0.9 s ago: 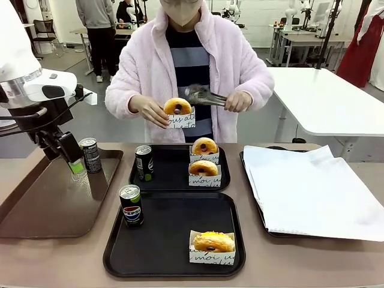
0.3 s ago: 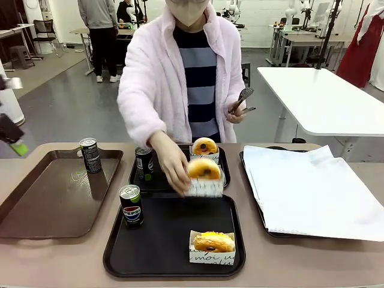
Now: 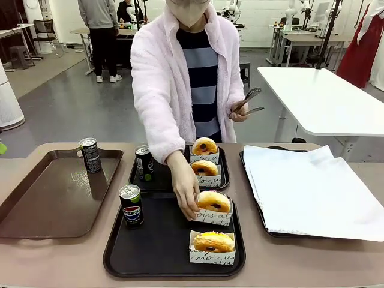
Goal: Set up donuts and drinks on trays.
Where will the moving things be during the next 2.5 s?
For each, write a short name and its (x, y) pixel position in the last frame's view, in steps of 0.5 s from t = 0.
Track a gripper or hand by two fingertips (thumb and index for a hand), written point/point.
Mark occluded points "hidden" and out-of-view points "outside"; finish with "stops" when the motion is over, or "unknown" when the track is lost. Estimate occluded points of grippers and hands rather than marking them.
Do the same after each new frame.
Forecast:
metal tongs: (245, 106) (240, 106) (229, 109) (221, 110) (220, 112) (226, 112)
hand on the left: (198, 196)/(199, 211) (174, 139)/(172, 146) (159, 117)/(154, 120) (155, 117)/(151, 121) (158, 121)/(154, 124) outside
hand on the right: (240, 109)/(233, 116) (236, 112)/(229, 119) (227, 115)/(219, 122) (219, 116)/(212, 123) (218, 118)/(212, 123) (225, 118)/(218, 124)
robot's left gripper: (2, 153)/outside (7, 153)/outside outside outside outside outside

